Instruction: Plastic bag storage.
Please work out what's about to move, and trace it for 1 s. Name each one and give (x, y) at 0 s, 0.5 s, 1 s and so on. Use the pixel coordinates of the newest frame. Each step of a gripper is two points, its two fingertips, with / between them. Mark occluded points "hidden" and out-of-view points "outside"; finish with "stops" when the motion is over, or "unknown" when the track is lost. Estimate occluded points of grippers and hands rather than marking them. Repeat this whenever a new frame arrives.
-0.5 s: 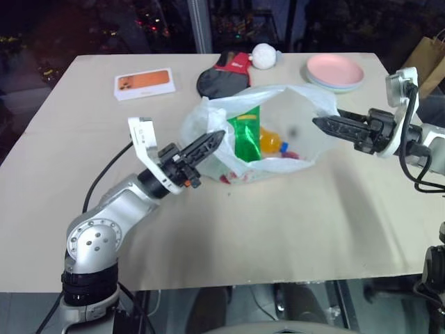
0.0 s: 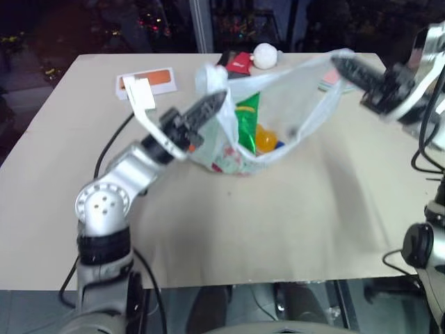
white printed plastic bag: (263, 115) (267, 96) (268, 92)
left gripper: (227, 93)/(224, 91) (202, 26)/(199, 26) (212, 26)/(209, 24)
right gripper: (331, 59)/(334, 57) (353, 27)/(356, 24) (357, 40)/(360, 37)

